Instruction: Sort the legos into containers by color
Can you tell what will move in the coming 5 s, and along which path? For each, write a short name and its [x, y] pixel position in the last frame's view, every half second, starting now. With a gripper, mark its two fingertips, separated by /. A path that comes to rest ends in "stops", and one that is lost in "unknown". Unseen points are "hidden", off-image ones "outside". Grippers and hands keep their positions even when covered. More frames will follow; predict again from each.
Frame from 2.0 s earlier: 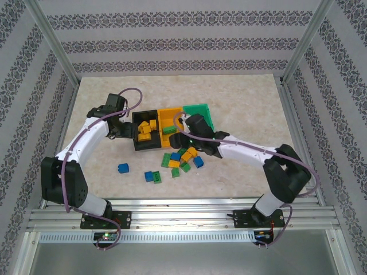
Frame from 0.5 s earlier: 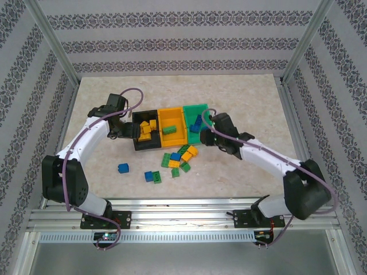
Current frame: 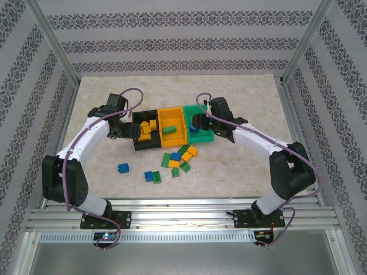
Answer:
blue lego brick: [123, 168] [123, 168] [123, 168] [123, 168] [123, 168] [124, 168] hidden hidden hidden [194, 120] [194, 120]
robot's left gripper: [119, 134]/[136, 134] [119, 134]/[135, 136] [118, 136]/[135, 137] [117, 155]/[134, 153] [116, 166]/[133, 164] [121, 171]/[131, 170] [140, 145]/[148, 144] [183, 125]/[190, 127] [187, 111]/[200, 114] [172, 132]/[186, 136] [152, 154]/[166, 156]
robot's right gripper: [195, 120]/[205, 120] [195, 129]/[204, 129] [194, 131]/[204, 130] [195, 131]/[205, 130] [197, 130]/[206, 129] [197, 129]/[207, 128] [197, 129]/[207, 128] [205, 126]/[215, 127] [209, 126]/[218, 127] stops

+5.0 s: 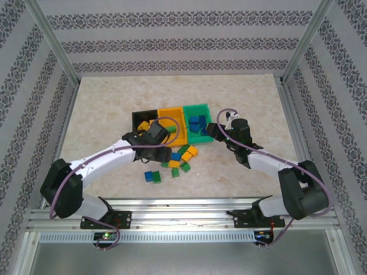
blue lego brick: [149, 176] [149, 176] [149, 176] hidden hidden hidden hidden [194, 133] stops
robot's left gripper: [153, 153]/[167, 155] [140, 170]/[154, 170] [144, 176]/[152, 176] [149, 167]/[154, 167] [165, 144]/[170, 145] [187, 122]/[192, 123] [192, 118]/[200, 120] [184, 127]/[193, 129] [173, 143]/[182, 145] [171, 151]/[181, 154] [171, 153]/[181, 157]

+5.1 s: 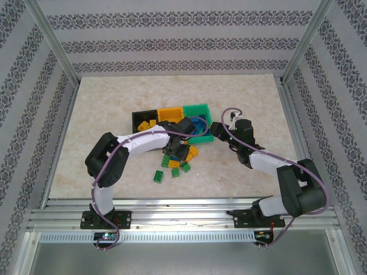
blue lego brick: [175, 156] [175, 156] hidden hidden hidden [196, 125] stops
robot's left gripper: [172, 153]/[182, 157] [170, 153]/[179, 157] [172, 153]/[178, 155] [183, 135]/[190, 137] [189, 115]/[201, 119] [176, 122]/[190, 126] [154, 124]/[168, 126] [141, 129]/[154, 129] [138, 131]/[151, 132] stops
robot's right gripper: [212, 124]/[220, 127] [212, 124]/[220, 127] [212, 124]/[220, 127] [212, 124]/[220, 127] [212, 124]/[220, 127] [212, 124]/[220, 127] [207, 128]/[216, 130] [196, 138]/[205, 139] [191, 157]/[201, 157] [185, 158]/[195, 157] [186, 158]/[194, 157]

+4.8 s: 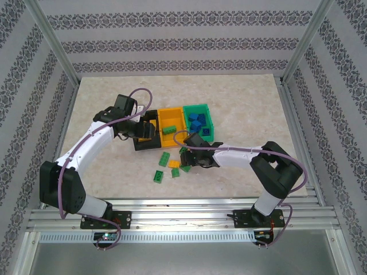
robot's left gripper: [139, 132]/[152, 133] [139, 132]/[152, 132] [136, 130]/[149, 131] [126, 128]/[140, 129] [102, 135]/[115, 129] [99, 137]/[110, 129] [102, 135]/[112, 127] [106, 134]/[115, 126] [107, 134]/[116, 126] [107, 134]/[116, 126] [110, 134]/[119, 127]
robot's right gripper: [185, 159]/[195, 158] [187, 158]/[195, 157] [174, 151]/[180, 149] [151, 157]/[158, 154] [128, 185]/[137, 173] [115, 194]/[124, 178] [115, 191]/[122, 179] [125, 179]/[130, 172] [130, 134]/[137, 130] [138, 135]/[150, 128] [160, 142]/[172, 135]

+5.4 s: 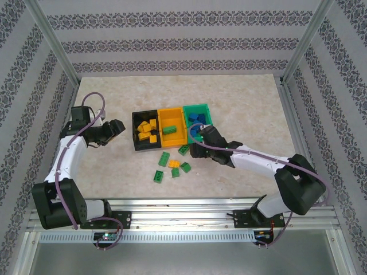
robot's right gripper: [193, 148]/[206, 146] [191, 151]/[204, 149] [190, 151]/[196, 150] [175, 147]/[180, 145] [146, 130]/[155, 126] [160, 151]/[169, 147] [170, 163]/[178, 156] [169, 170]/[176, 161] [173, 168]/[177, 163] [164, 157]/[168, 152] [145, 132]/[152, 128]

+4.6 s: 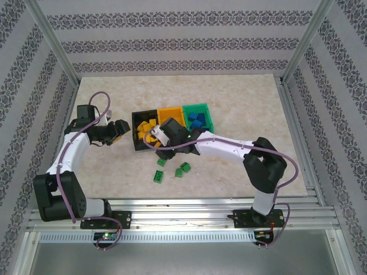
green lego brick: [158, 176] [158, 176] [158, 176] [158, 176] [158, 176] [158, 176] hidden hidden hidden hidden [178, 133]
robot's left gripper: [121, 136]/[130, 129] [121, 136]/[130, 129] [121, 136]/[130, 129] [122, 137]/[131, 131] [136, 144]/[148, 143] [146, 167]/[159, 169] [150, 178]/[163, 181] [154, 179]/[159, 180] [163, 162]/[169, 163] [179, 134]/[185, 135] [170, 126]/[182, 127]
robot's right gripper: [160, 152]/[164, 148] [144, 131]/[154, 126] [153, 136]/[164, 131] [180, 137]/[192, 133] [195, 139]/[207, 136] [198, 138]/[210, 136] [201, 136]/[213, 135] [201, 137]/[212, 136] stops

